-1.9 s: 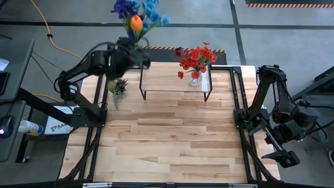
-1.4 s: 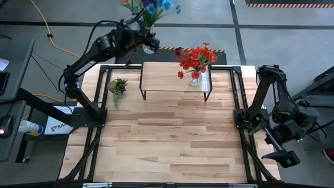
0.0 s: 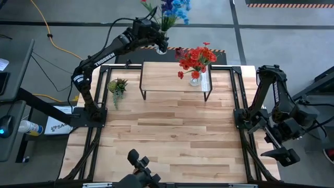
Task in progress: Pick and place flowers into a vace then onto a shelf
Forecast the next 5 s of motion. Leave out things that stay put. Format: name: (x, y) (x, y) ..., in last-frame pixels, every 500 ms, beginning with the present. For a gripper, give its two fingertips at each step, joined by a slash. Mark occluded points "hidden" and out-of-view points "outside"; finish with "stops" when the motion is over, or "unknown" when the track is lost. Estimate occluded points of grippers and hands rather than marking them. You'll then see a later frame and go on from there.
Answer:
glass vase with blue flowers and orange tulip: (167, 20) (167, 22) (160, 26) (153, 32) (155, 43) (157, 50) (156, 53) (154, 53) (154, 52) stops
robot's left gripper: (162, 32)/(168, 36) (165, 35)/(170, 39) (162, 37)/(167, 41) (153, 44)/(157, 48) (155, 54)/(159, 59) (159, 61)/(163, 67) (158, 65)/(162, 70) (154, 62)/(159, 67) (152, 61)/(158, 65) (152, 62)/(158, 66) (152, 64)/(157, 67)
robot's right gripper: (261, 154)/(247, 134) (261, 153)/(248, 133) (262, 152)/(248, 132) (260, 151)/(247, 131) (256, 147)/(244, 127) (256, 147)/(244, 127) (256, 147)/(244, 127) (257, 144)/(244, 125) stops

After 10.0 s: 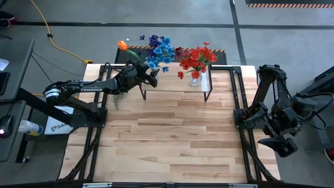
robot's left gripper: (153, 63)/(160, 68) (153, 63)/(160, 70) (148, 60)/(158, 69) (144, 62)/(154, 72) (142, 64)/(150, 75) (145, 75)/(148, 87) (145, 87)/(147, 101) (143, 99)/(142, 114) (141, 99)/(140, 115) (130, 96)/(128, 111) (129, 99)/(127, 113)
robot's right gripper: (257, 141)/(245, 122) (257, 141)/(245, 122) (257, 141)/(245, 122) (257, 141)/(245, 122) (257, 141)/(245, 122) (257, 141)/(245, 122) (256, 142)/(245, 122) (261, 154)/(248, 134) (258, 155)/(246, 135) (258, 149)/(246, 130) (253, 144)/(242, 126)

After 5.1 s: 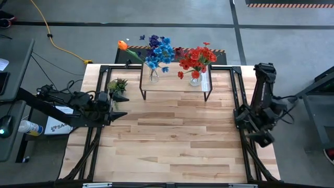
robot's right gripper: (248, 138)/(237, 122) (239, 128)/(229, 114) (234, 122)/(226, 109) (230, 120)/(224, 107) (223, 119)/(219, 107) (219, 117)/(216, 104) (215, 119)/(211, 107) (217, 123)/(211, 111) (214, 119)/(210, 106) (214, 119)/(210, 107) (215, 122)/(210, 109)

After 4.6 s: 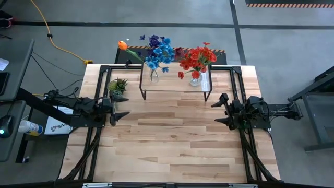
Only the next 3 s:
robot's left gripper: (128, 99)/(129, 113) (130, 106)/(128, 119) stops

